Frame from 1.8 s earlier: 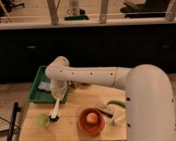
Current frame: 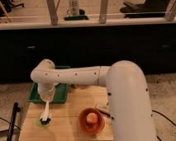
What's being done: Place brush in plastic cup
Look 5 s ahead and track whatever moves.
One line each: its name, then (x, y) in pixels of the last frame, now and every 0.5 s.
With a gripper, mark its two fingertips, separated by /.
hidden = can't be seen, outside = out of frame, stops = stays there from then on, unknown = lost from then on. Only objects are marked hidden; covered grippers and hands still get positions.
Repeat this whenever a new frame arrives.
white brush with black bristles: (46, 114) (44, 114) (41, 115) (40, 119) (39, 122) (38, 124) (38, 123) (37, 124) (37, 125) (36, 126) (37, 128)
robot's right gripper: (48, 103)/(47, 103) (45, 103)/(44, 103) (42, 106)/(41, 106) (40, 110)/(39, 110) (40, 113)/(38, 113) (40, 115)/(38, 115) (40, 114)/(38, 114) (39, 114)/(37, 115) (37, 116)/(36, 116) (38, 117)/(36, 117) (45, 117)/(30, 118)

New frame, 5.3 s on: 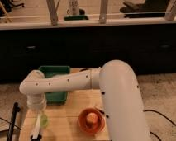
robot's right gripper: (49, 117)/(27, 118) (49, 118)/(26, 119) (50, 117)/(26, 118) (50, 116)/(26, 117) (49, 115)/(26, 116) (48, 114)/(24, 116) stops

